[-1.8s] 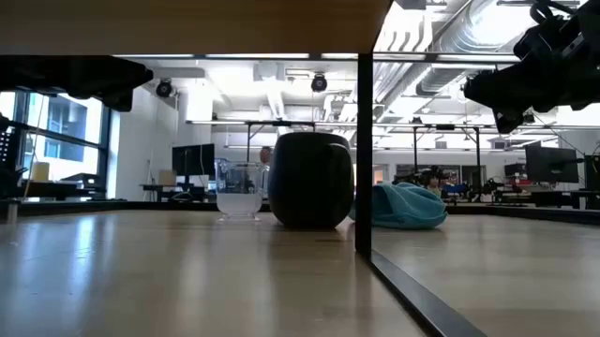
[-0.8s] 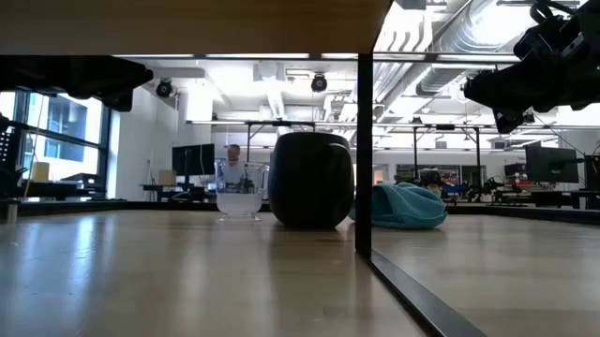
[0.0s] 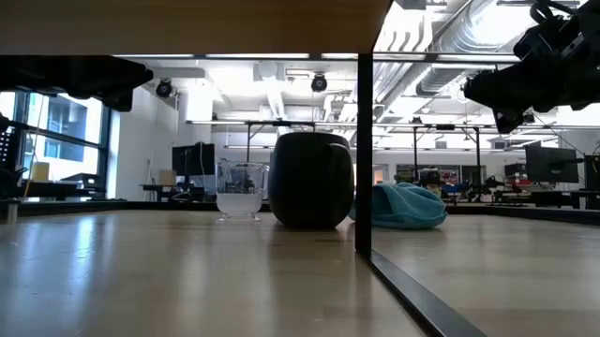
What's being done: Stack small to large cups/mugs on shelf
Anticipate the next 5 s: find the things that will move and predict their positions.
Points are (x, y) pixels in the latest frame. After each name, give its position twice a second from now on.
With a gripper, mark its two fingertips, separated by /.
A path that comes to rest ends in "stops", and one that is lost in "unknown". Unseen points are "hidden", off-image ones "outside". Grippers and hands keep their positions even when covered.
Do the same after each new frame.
robot's left gripper: (152, 56)/(146, 52) (152, 57)/(146, 52) (152, 56)/(146, 52) (152, 56)/(146, 52) (158, 56)/(154, 52) (157, 50)/(154, 40) (159, 45)/(156, 34) (160, 54)/(158, 44) outside (163, 34)/(158, 23) (174, 37)/(171, 27)
robot's right gripper: (470, 88)/(465, 95) (470, 88)/(465, 95) (470, 88)/(465, 95) (469, 87)/(464, 94) (462, 63)/(459, 75) (457, 78)/(456, 88) (459, 92)/(458, 103) (462, 67)/(459, 78) (462, 51)/(459, 62) (468, 22)/(462, 33) (457, 35)/(452, 47)

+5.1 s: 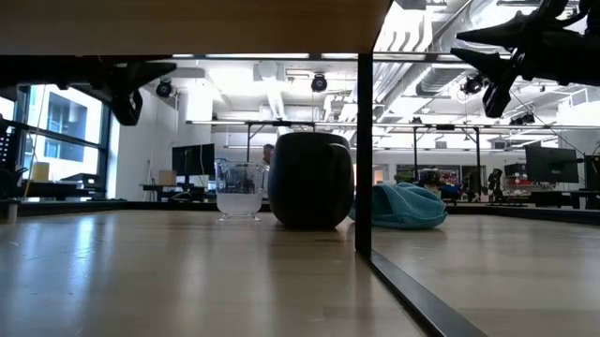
robot's left gripper: (177, 48)/(174, 38) (196, 59)/(197, 51) (215, 108)/(219, 103) (233, 105)/(238, 101) (223, 113)/(228, 109) (219, 137)/(225, 135) (227, 145)/(232, 142) (226, 156)/(231, 154) (230, 154)/(235, 152) (226, 167)/(231, 165) (228, 167)/(229, 166)
robot's right gripper: (455, 39)/(451, 51) (443, 66)/(441, 76) (441, 70)/(439, 80) (443, 67)/(441, 78) (443, 79)/(441, 89) (444, 90)/(442, 100) stops

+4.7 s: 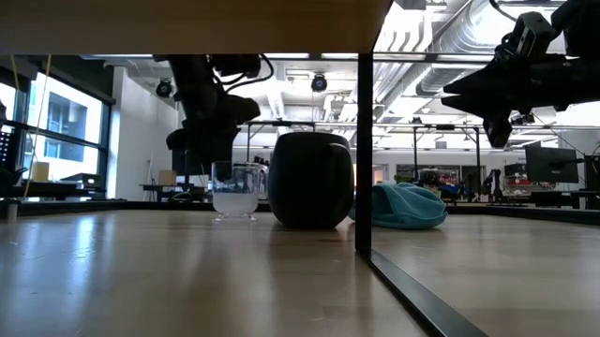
clear plastic cup: (236, 190) (233, 186) (223, 154) (209, 94) hidden hidden hidden hidden hidden hidden hidden
robot's left gripper: (226, 167)/(231, 166) (228, 166)/(229, 166) (221, 133)/(221, 133) (215, 80)/(215, 80) (169, 34)/(169, 34) outside outside outside outside outside outside

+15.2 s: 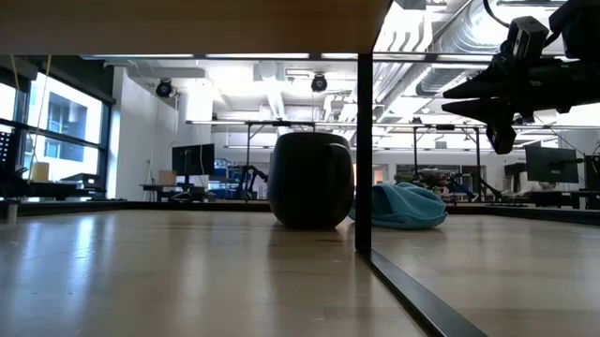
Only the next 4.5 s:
robot's left gripper: outside outside outside outside outside (273, 37)/(283, 32) (290, 47)/(300, 40) (291, 47)/(298, 37) (286, 69)/(294, 64) (286, 68)/(293, 62)
robot's right gripper: (443, 97)/(442, 107) (445, 95)/(443, 105) (448, 64)/(445, 75) (459, 38)/(453, 51) (472, 24)/(465, 38) (484, 17)/(476, 32) (480, 22)/(473, 36) (478, 54)/(473, 68) (472, 80)/(470, 94) (467, 78)/(464, 91)

